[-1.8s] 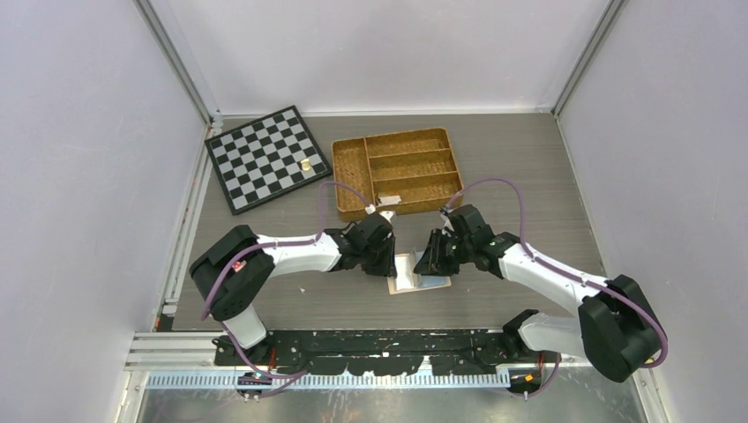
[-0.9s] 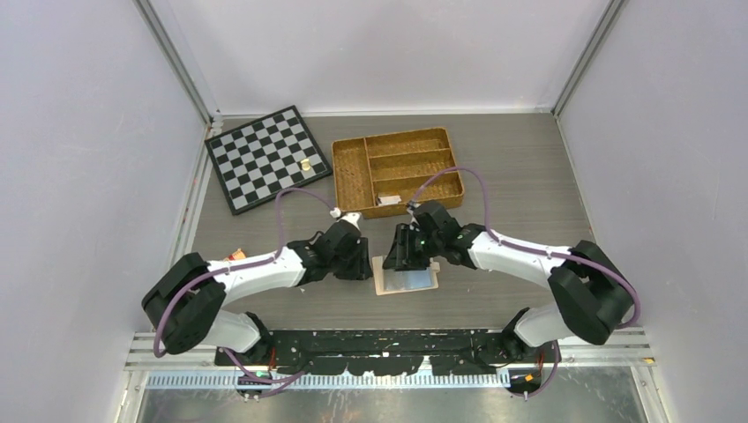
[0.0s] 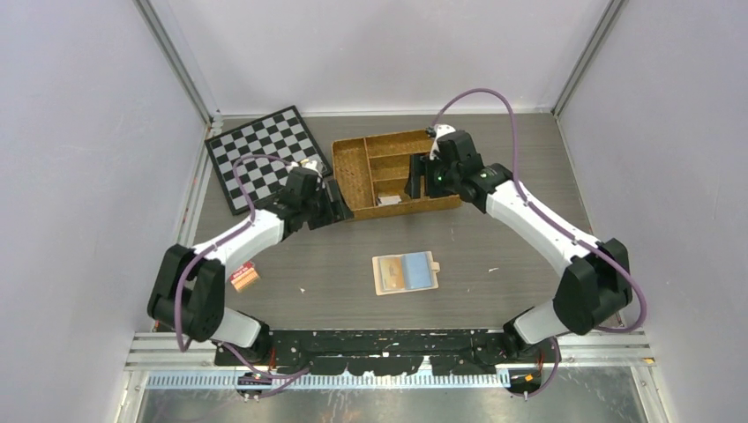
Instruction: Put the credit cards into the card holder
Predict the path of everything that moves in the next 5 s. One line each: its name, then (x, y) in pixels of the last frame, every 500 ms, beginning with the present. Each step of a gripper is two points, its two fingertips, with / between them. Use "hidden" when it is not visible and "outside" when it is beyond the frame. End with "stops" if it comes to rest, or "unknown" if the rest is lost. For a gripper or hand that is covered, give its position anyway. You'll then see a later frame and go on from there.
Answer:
wicker tray with compartments: (397, 174) (400, 178) (405, 181) (410, 185) (414, 187) (414, 189) (414, 189) (414, 189) (412, 184) stops
orange credit card with black stripe: hidden hidden hidden hidden hidden hidden hidden hidden (404, 185) (401, 229) (394, 260)
robot's left gripper: (333, 221)/(352, 214) (338, 206)/(343, 205) (340, 192)/(341, 192) (346, 182)/(347, 182) (346, 182)/(347, 182) (346, 182)/(347, 182) (345, 182)/(347, 182) (345, 182)/(346, 182) (330, 170)/(348, 172) (346, 179)/(361, 182) (382, 250)/(387, 256)
robot's right gripper: (406, 191)/(429, 188) (397, 196)/(418, 189) (391, 202)/(410, 192) (378, 209)/(394, 198) (373, 211)/(387, 197) (374, 211)/(386, 198) (378, 204)/(383, 199) (382, 199)/(383, 197) (402, 174)/(402, 174) (407, 217)/(407, 217) (397, 245)/(397, 245)

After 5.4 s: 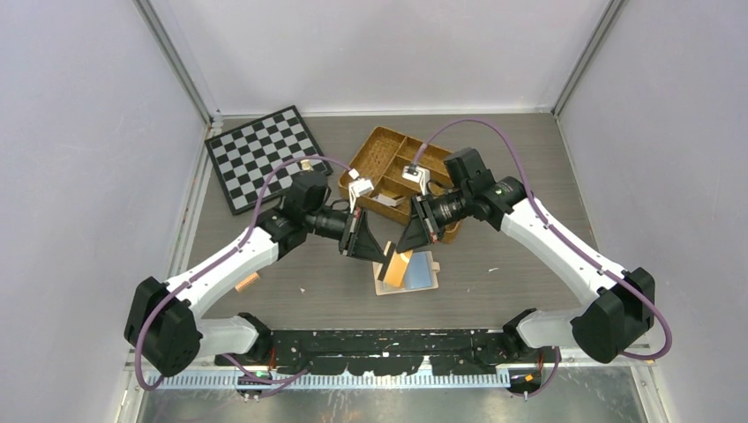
robot's left gripper: (387, 260)/(387, 260) (381, 270)/(381, 270) (390, 276)/(391, 276) (391, 274)/(392, 273) (391, 274)/(391, 274) (391, 272)/(391, 271) (388, 271)/(388, 271) (387, 266)/(387, 266) (389, 265)/(390, 265) (398, 267)/(399, 266) (390, 266)/(396, 265)
robot's right gripper: (398, 249)/(398, 248) (414, 259)/(427, 258) (424, 273)/(435, 275) (426, 275)/(436, 277) (426, 275)/(432, 277) (424, 275)/(425, 275) stops

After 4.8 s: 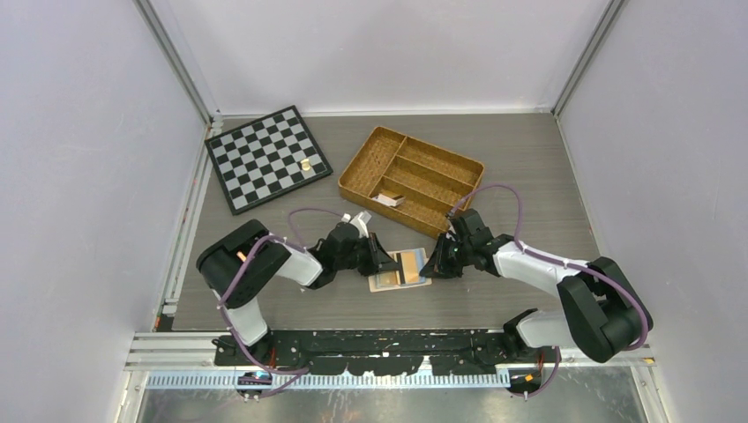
robot's left gripper: (397, 266)/(399, 266) (391, 267)/(398, 266) (397, 267)/(404, 266) (401, 268)/(408, 268) (402, 272)/(412, 272) (374, 264)/(387, 264) (369, 274)/(379, 273) stops
robot's right gripper: (423, 274)/(423, 274) (422, 273)/(423, 273) (422, 273)/(423, 274) (423, 275)/(427, 277) (425, 266)/(438, 271) (426, 271)/(431, 273) (424, 272)/(429, 274) (423, 275)/(429, 276) (415, 272)/(420, 274) (412, 271)/(416, 273) (403, 268)/(407, 270)

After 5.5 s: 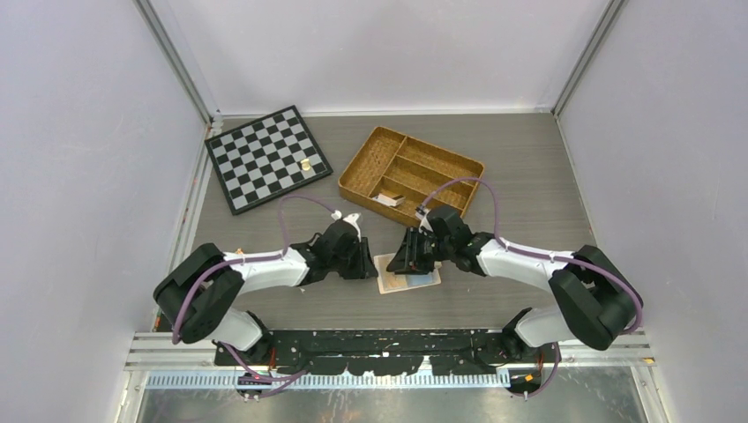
orange credit card: hidden hidden hidden hidden hidden hidden hidden (389, 206) (382, 239) (376, 269) (382, 274)
robot's left gripper: (370, 273)/(377, 272) (346, 260)/(367, 257) (327, 199)/(349, 189) (337, 189)/(353, 181) (341, 188)/(350, 184) (341, 188)/(350, 184) (333, 171)/(350, 168) (376, 217)/(385, 221) (383, 252)/(384, 252) (376, 275)/(376, 274) (388, 278)/(388, 278)
robot's right gripper: (388, 268)/(395, 271) (381, 221)/(402, 217) (377, 207)/(395, 192) (376, 211)/(391, 196) (374, 210)/(385, 200) (378, 204)/(381, 202) (397, 172)/(397, 172) (392, 214)/(392, 214) (391, 236)/(392, 236) (407, 262)/(420, 261) (416, 274)/(428, 276)

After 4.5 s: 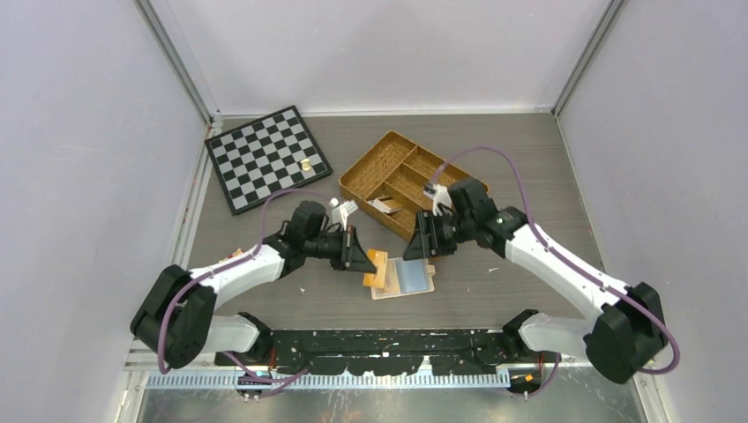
orange credit card: (375, 269) (382, 273) (388, 278) (389, 278) (389, 278) (390, 277) (391, 276) stops
robot's left gripper: (376, 270)/(376, 270) (387, 278)/(388, 278) (388, 279)/(389, 278) (390, 279)/(390, 279) (389, 279)/(390, 279) (389, 279)/(389, 279) (391, 276)/(392, 275) stops
robot's right gripper: (404, 257)/(417, 255) (416, 273)/(427, 275) stops

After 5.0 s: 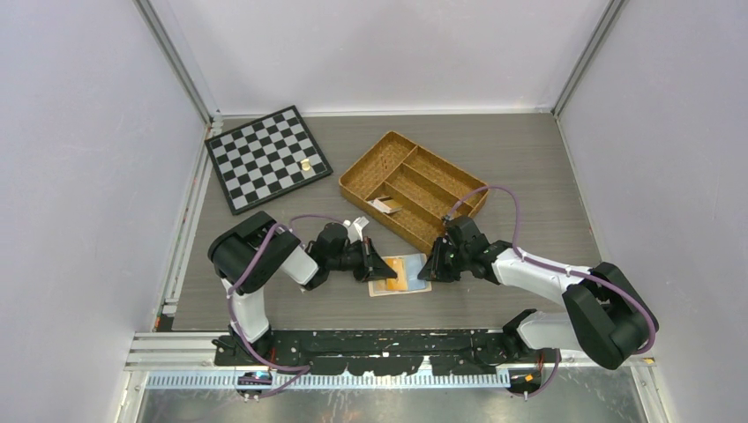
orange credit card: (396, 275) (396, 273) (396, 273) (398, 273) (401, 273) (402, 273) (406, 273) stops
robot's left gripper: (396, 273)/(396, 273) (396, 272)/(396, 272) (395, 272)/(395, 272) (395, 273)/(395, 273) (401, 274)/(402, 274) (397, 273)/(403, 271) (395, 274)/(404, 272) (402, 277)/(413, 277) stops

